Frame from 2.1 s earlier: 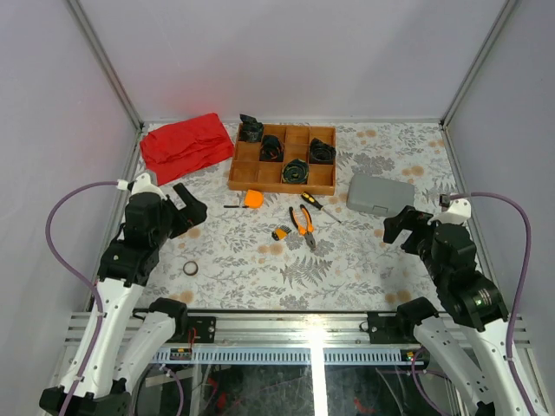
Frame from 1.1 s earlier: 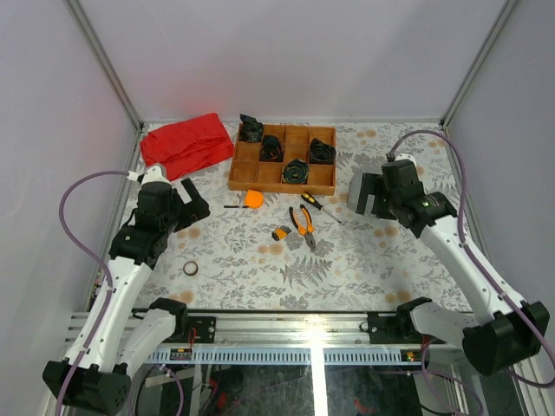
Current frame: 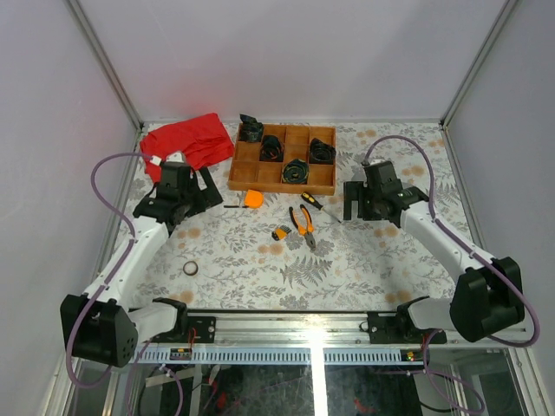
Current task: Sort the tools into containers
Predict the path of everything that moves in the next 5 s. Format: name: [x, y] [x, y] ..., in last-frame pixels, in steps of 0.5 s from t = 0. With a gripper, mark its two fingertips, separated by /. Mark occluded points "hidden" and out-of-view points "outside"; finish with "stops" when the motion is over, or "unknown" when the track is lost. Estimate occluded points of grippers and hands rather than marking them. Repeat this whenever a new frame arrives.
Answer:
grey plastic tool case: [381, 196] [381, 196] [381, 196] [381, 196] [381, 196] [381, 196] [381, 196] [378, 200] [363, 221] [357, 232] [352, 241]
robot's left gripper: [190, 208]/[218, 196] [198, 218]/[225, 207] [202, 221]/[228, 211] [191, 220]/[218, 209] [189, 222]/[217, 210] [191, 222]/[218, 210] [193, 223]/[221, 212] [196, 224]/[222, 213] [198, 224]/[224, 214] [198, 224]/[224, 213] [195, 219]/[221, 209]
robot's right gripper: [345, 215]/[374, 214] [360, 196]/[391, 198] [366, 185]/[395, 191] [383, 163]/[411, 175] [391, 152]/[416, 166] [402, 147]/[426, 160] [397, 159]/[420, 170] [386, 181]/[410, 190] [371, 201]/[396, 209] [361, 213]/[387, 220] [352, 224]/[379, 230]

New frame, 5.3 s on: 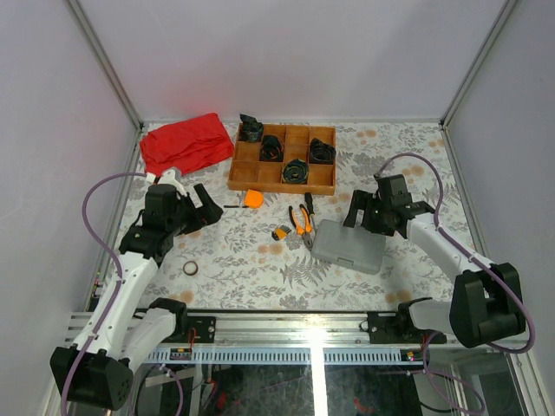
grey plastic tool case: [349, 246] [349, 246] [349, 246] [348, 252] [340, 263] [335, 271] [335, 271] [331, 272] [316, 271] [294, 268] [275, 266]
orange-handled pliers: [302, 225] [302, 225] [302, 225] [302, 225] [301, 225] [300, 224] [300, 224] [299, 224] [296, 223] [293, 220] [290, 218]
hex key set in orange holder: [281, 232] [281, 232] [281, 232] [281, 232] [281, 232] [281, 232] [281, 232] [280, 232] [278, 231] [273, 228] [270, 224]
robot's left gripper: [195, 219]/[221, 210] [194, 219]/[220, 209] [193, 218]/[219, 208] [193, 218]/[219, 209] [193, 219]/[218, 209] [193, 219]/[218, 209] [194, 219]/[220, 210] [196, 220]/[221, 210] [203, 223]/[229, 213] [212, 231]/[236, 220] [220, 239]/[242, 228]
robot's right gripper: [345, 224]/[370, 230] [347, 226]/[373, 229] [347, 222]/[373, 225] [347, 233]/[373, 236] [339, 247]/[362, 251] [336, 256]/[359, 260] [346, 262]/[369, 270] [344, 273]/[366, 282] [326, 271]/[344, 282] [284, 258]/[303, 266] [282, 247]/[304, 250]

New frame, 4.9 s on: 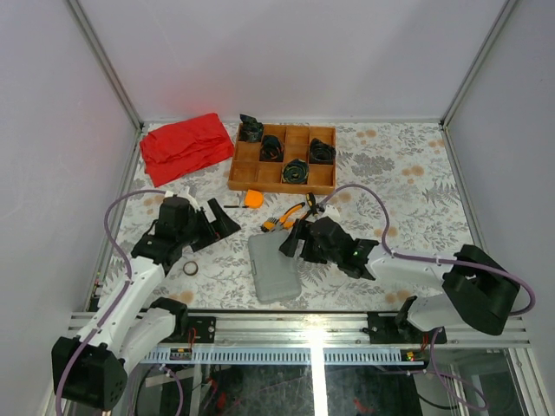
grey plastic tool case: [275, 266] [275, 266] [276, 266] [285, 264] [295, 262] [295, 262] [295, 262] [298, 259] [304, 255] stops
robot's left gripper: [217, 238]/[240, 227] [242, 265]/[263, 256] [249, 266]/[268, 259] [265, 260]/[282, 255] [263, 244]/[286, 238] [251, 253]/[276, 246] [265, 257]/[287, 252] [276, 251]/[296, 247] [271, 234]/[295, 230] [231, 214]/[260, 208] [220, 222]/[249, 214]
robot's right gripper: [281, 247]/[302, 251] [284, 254]/[307, 255] [284, 257]/[302, 260] [300, 246]/[316, 250] [315, 233]/[341, 237] [317, 242]/[343, 243] [306, 260]/[328, 259] [304, 257]/[320, 257] [309, 243]/[328, 243] [316, 236]/[342, 234] [315, 235]/[341, 233]

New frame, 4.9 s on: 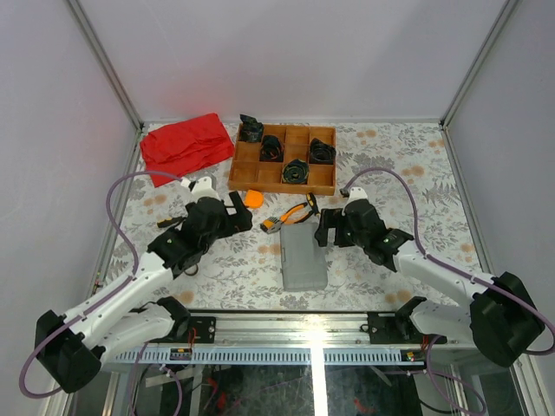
robot's left gripper: [220, 220]/[250, 212] [236, 233]/[264, 228] [261, 245]/[285, 243] [264, 255]/[282, 254] [268, 256]/[281, 255] [270, 253]/[279, 251] [271, 252]/[277, 251] [269, 248]/[271, 247] [251, 257]/[253, 257] [259, 249]/[271, 247] [263, 256]/[273, 254]
robot's right gripper: [316, 234]/[342, 232] [310, 246]/[331, 243] [307, 249]/[322, 248] stops

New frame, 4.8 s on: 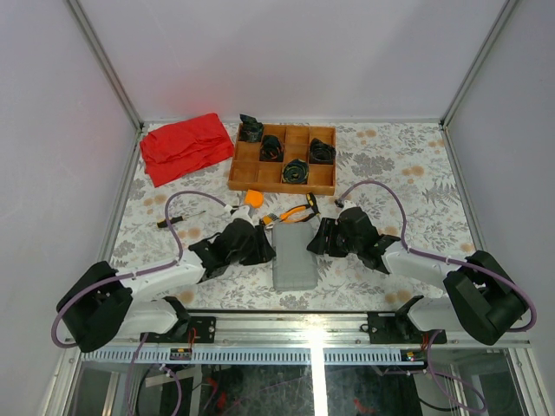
grey plastic tool case: [295, 257] [295, 257] [294, 257] [294, 256] [289, 253] [291, 251] [299, 257] [297, 260] [297, 263] [298, 263] [305, 264]
robot's left gripper: [262, 253]/[274, 252] [263, 257]/[271, 256] [267, 257]/[271, 256] [270, 256]/[271, 256] [271, 245]/[272, 245] [274, 239]/[275, 239] [269, 240]/[270, 239] [255, 248]/[261, 246] [234, 245]/[250, 240] [234, 246]/[252, 242] [237, 246]/[257, 242]
robot's right gripper: [309, 247]/[321, 248] [309, 247]/[321, 248] [308, 247]/[321, 248] [308, 249]/[326, 250] [318, 246]/[341, 245] [333, 241]/[357, 241] [341, 240]/[362, 241] [330, 245]/[349, 244] [308, 256]/[324, 255] [306, 266]/[321, 265] [322, 268]/[341, 267]

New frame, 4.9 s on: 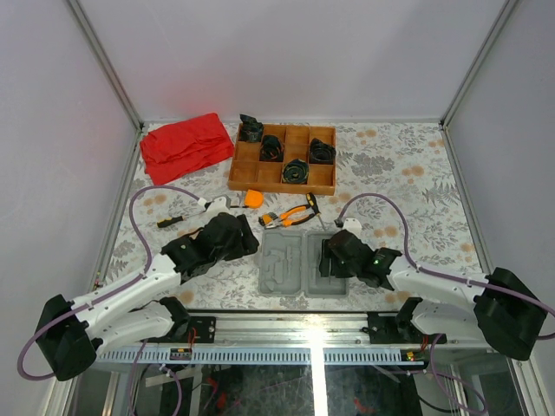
grey plastic tool case: [304, 263] [311, 264] [311, 264] [311, 264] [313, 264] [322, 271] stops
robot's left gripper: [237, 247]/[257, 242] [236, 239]/[257, 235] [231, 235]/[253, 228] [229, 237]/[250, 229] [229, 239]/[252, 231] [229, 240]/[252, 232] [228, 245]/[253, 235] [231, 246]/[252, 237] [244, 238]/[263, 231] [247, 232]/[266, 226] [241, 214]/[262, 212]
robot's right gripper: [320, 267]/[339, 267] [323, 260]/[346, 256] [319, 249]/[342, 248] [309, 249]/[327, 248] [310, 251]/[321, 250] [318, 261]/[326, 259] [313, 253]/[326, 249] [333, 248]/[346, 248] [349, 242]/[361, 245] [332, 226]/[347, 226] [313, 213]/[329, 211]

